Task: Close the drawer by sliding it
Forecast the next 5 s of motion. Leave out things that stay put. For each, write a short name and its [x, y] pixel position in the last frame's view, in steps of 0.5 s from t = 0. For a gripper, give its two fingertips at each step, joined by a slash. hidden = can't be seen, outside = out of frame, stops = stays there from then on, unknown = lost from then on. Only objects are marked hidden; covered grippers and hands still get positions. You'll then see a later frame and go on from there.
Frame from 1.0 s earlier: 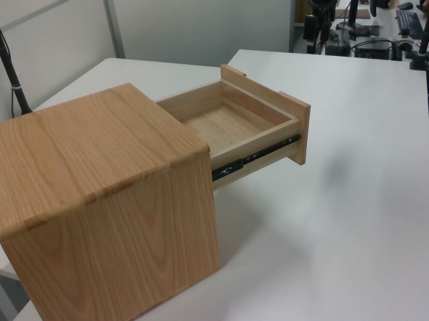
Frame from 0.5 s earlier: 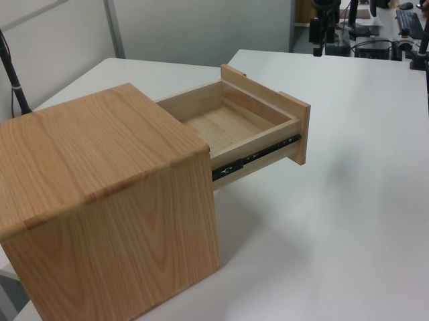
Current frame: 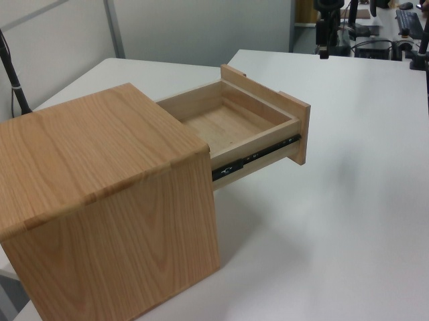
wooden drawer: [229, 126] [229, 126] [229, 126] [229, 126] [227, 127] [211, 133] [174, 148] [142, 160] hidden hidden hidden
gripper: [333, 46]/[325, 59] [329, 48]/[333, 60] [330, 58]/[336, 61] [315, 70]/[315, 70] [285, 96]/[285, 96] [259, 105]/[259, 105] [222, 127]/[222, 127] [193, 162]/[193, 162] [185, 159]/[185, 159] [185, 143]/[185, 144] [255, 89]/[256, 93]

